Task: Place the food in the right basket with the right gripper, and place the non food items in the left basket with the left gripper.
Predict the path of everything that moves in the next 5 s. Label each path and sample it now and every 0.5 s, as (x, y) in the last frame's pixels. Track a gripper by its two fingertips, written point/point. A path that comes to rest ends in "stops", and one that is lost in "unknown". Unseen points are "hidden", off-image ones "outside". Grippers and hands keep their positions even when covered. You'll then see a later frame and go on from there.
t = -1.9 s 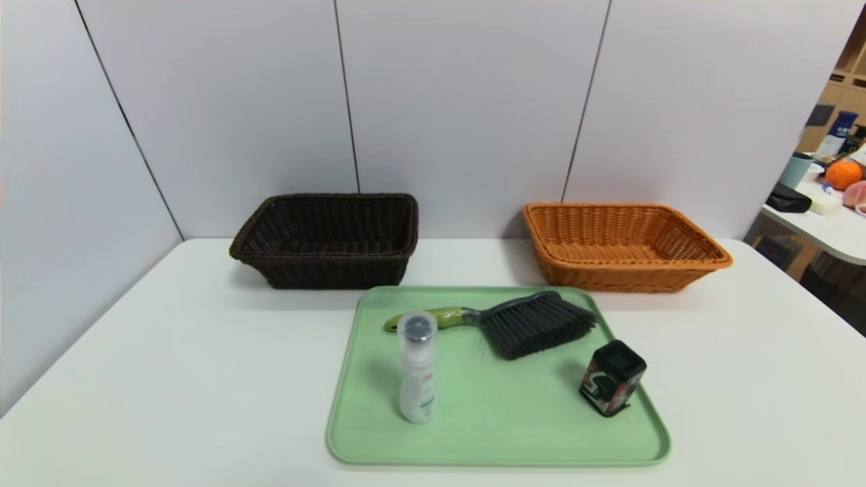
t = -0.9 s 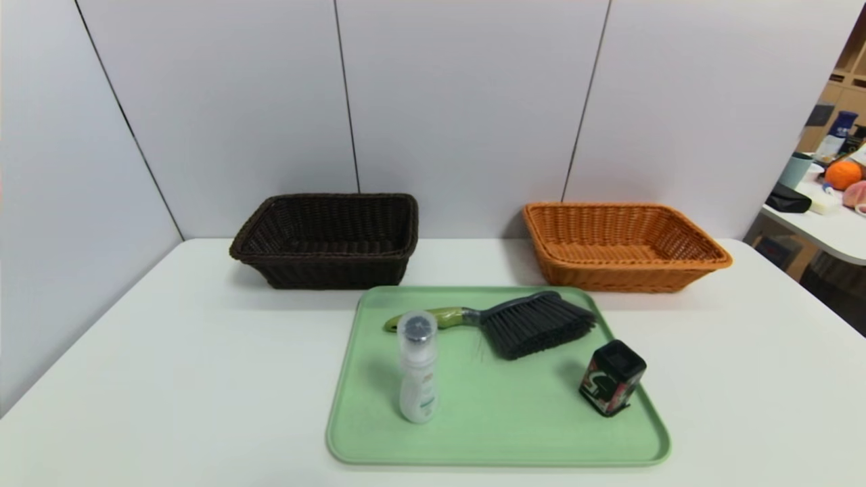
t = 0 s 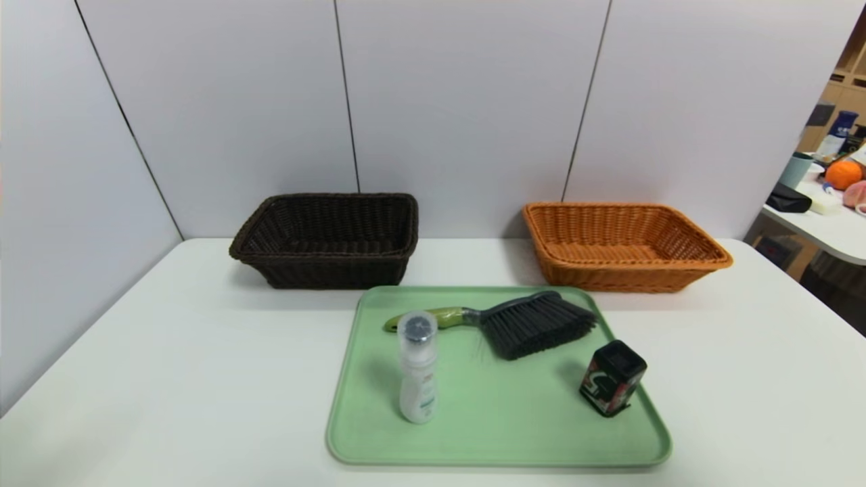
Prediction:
small black and red box: (613, 377) (613, 377) (613, 377) (613, 377) (613, 377) (613, 377) (614, 377) (614, 377) (607, 322) (630, 209) (644, 189)
robot's left gripper: outside (26, 290)/(117, 305) (97, 309)/(181, 322) (151, 305)/(228, 321) (165, 311)/(240, 329) (173, 308)/(247, 326) (180, 306)/(253, 323) (184, 303)/(257, 319) stops
robot's right gripper: outside (729, 333)/(779, 297) (640, 371)/(694, 335) (635, 375)/(693, 339) (611, 381)/(666, 344) (598, 386)/(652, 350) (599, 384)/(639, 358) (604, 383)/(625, 368) (596, 343)/(619, 330) (630, 202)/(657, 197) (638, 187)/(662, 186)

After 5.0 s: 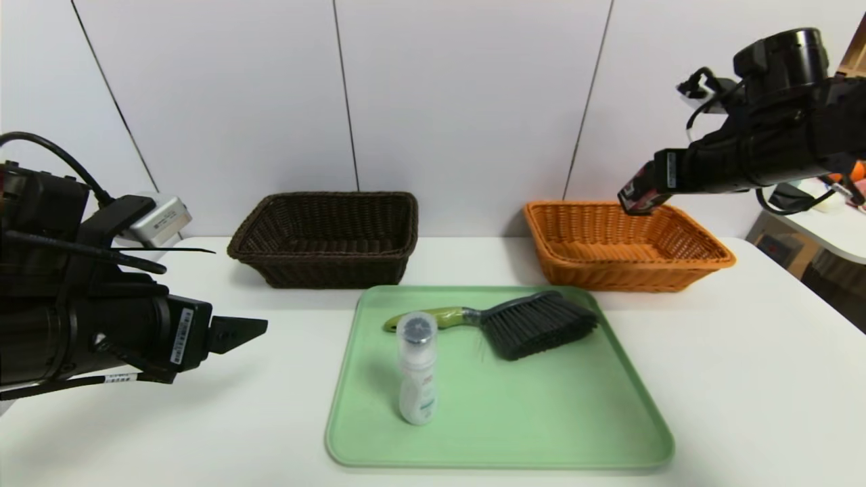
small black and red box: (644, 189) (616, 222) (612, 237) stops
robot's left gripper: (189, 305)/(262, 320) (197, 303)/(268, 318) (204, 303)/(274, 318) (200, 303)/(271, 318) (200, 303)/(271, 318) (194, 310)/(267, 325) (173, 304)/(251, 315) (171, 305)/(250, 316) (172, 305)/(251, 317) (175, 311)/(253, 323) (175, 318)/(253, 330)
robot's right gripper: (638, 187)/(662, 186) (609, 219)/(629, 219) (607, 231)/(627, 231) (608, 234)/(635, 233) (605, 222)/(647, 221) (597, 151)/(652, 148) (593, 260)/(640, 234) (561, 446)/(590, 352) (483, 429)/(521, 344) (430, 419)/(472, 347) (402, 418)/(446, 348)

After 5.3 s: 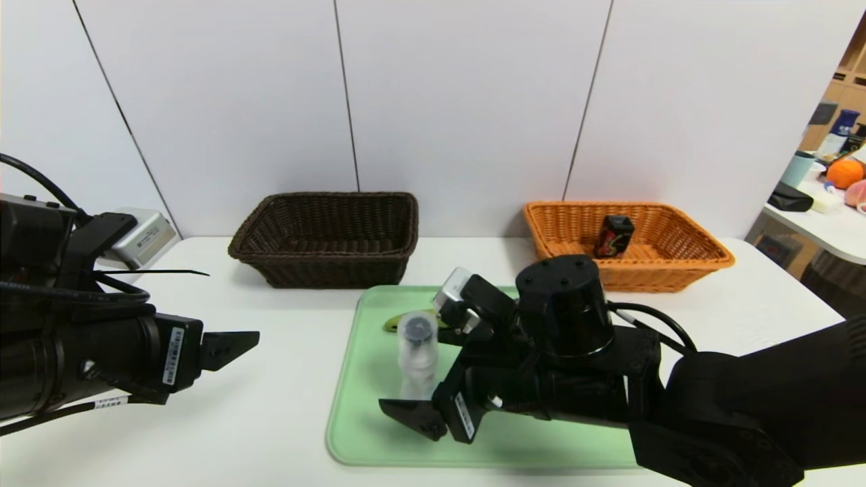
white bottle with clear cap: (418, 367) (418, 367) (408, 361) (394, 333) (381, 284) (368, 234) (347, 151) (373, 188) (383, 196) (379, 214) (344, 239)
robot's left gripper: (176, 319)/(254, 331) (176, 318)/(254, 330) (175, 318)/(253, 331) (175, 320)/(253, 333) (175, 322)/(253, 335) (172, 326)/(250, 339) (169, 334)/(247, 348) (167, 348)/(245, 362) (171, 356)/(249, 371) (178, 353)/(255, 366) (180, 352)/(256, 365)
robot's right gripper: (384, 406)/(430, 340) (367, 398)/(413, 336) (386, 378)/(402, 356) (389, 365)/(403, 346) (393, 353)/(408, 334) (360, 257)/(379, 243) (328, 153)/(349, 145) (360, 192)/(377, 186) (375, 199)/(391, 193) (372, 205)/(392, 197) (358, 209)/(398, 193)

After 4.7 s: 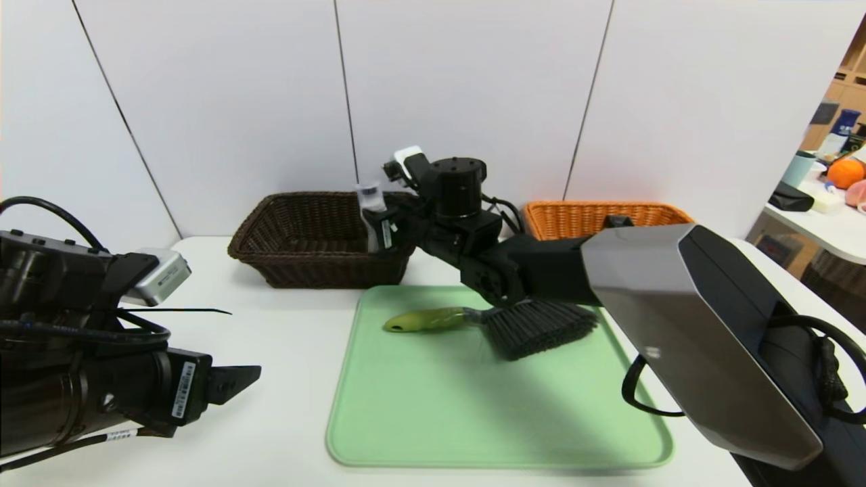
white bottle with clear cap: (375, 223) (329, 247) (326, 249) (326, 249) (326, 249) hidden hidden hidden hidden hidden (326, 249)
robot's left gripper: (179, 353)/(256, 366) (178, 348)/(255, 360) (187, 308)/(264, 321) (236, 269)/(310, 286) (255, 264)/(329, 283) (283, 268)/(356, 288) (359, 237)/(438, 240) (396, 247)/(466, 281) (423, 253)/(481, 297) (443, 224)/(483, 276) (448, 216)/(468, 278)
robot's right gripper: (366, 209)/(395, 197) (357, 195)/(402, 178) (387, 111)/(450, 95) (551, 142)/(625, 115) (765, 265)/(856, 233) (856, 307)/outside (865, 316)/outside outside (850, 332)/outside (841, 344)/outside (838, 346)/outside

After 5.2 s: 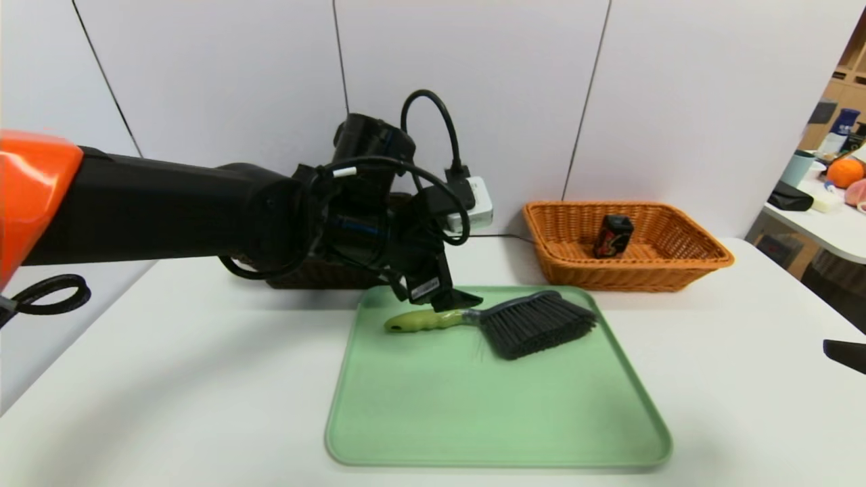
robot's left gripper: (458, 229)/(478, 294) (455, 244)/(474, 307) (453, 268)/(471, 330) (459, 295)/(473, 357) (470, 291)/(485, 347) (469, 296)/(491, 343) (472, 295)/(496, 339) (466, 294)/(491, 336) (465, 292)/(492, 332) (464, 295)/(491, 335) (470, 302)/(484, 322)
robot's right gripper: (833, 350)/outside (825, 362)/outside (816, 374)/outside (800, 363)/outside (804, 377)/outside (810, 384)/outside (807, 395)/outside (803, 405)/outside stops

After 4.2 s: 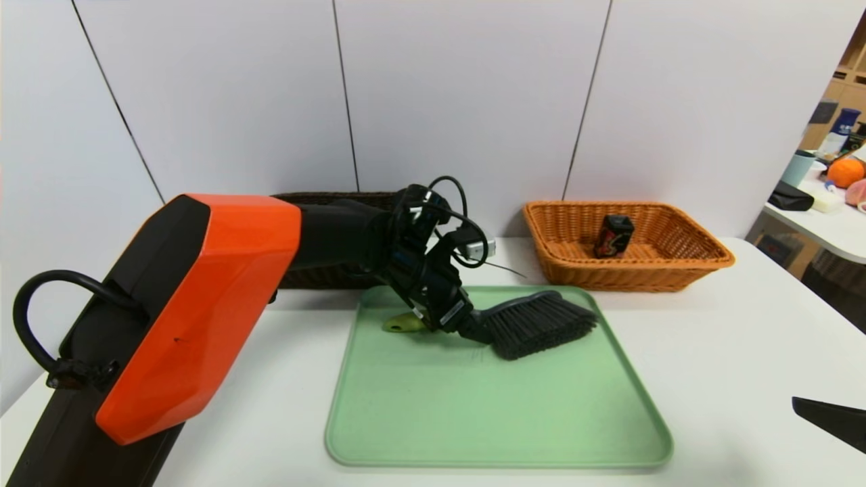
hand brush with green handle: (498, 323) (494, 319) (491, 314) (487, 310) (479, 309) (471, 307) (465, 293) (443, 256) (392, 214) (348, 188) (331, 204)
robot's left gripper: (465, 294)/(492, 333) (465, 297)/(489, 331) (474, 307)/(479, 314) (474, 302)/(478, 309) (463, 303)/(468, 310) (461, 297)/(466, 304) (457, 284)/(463, 290) (440, 251)/(446, 256) (380, 201)/(387, 204) (335, 180)/(344, 179) (317, 201)/(327, 199)

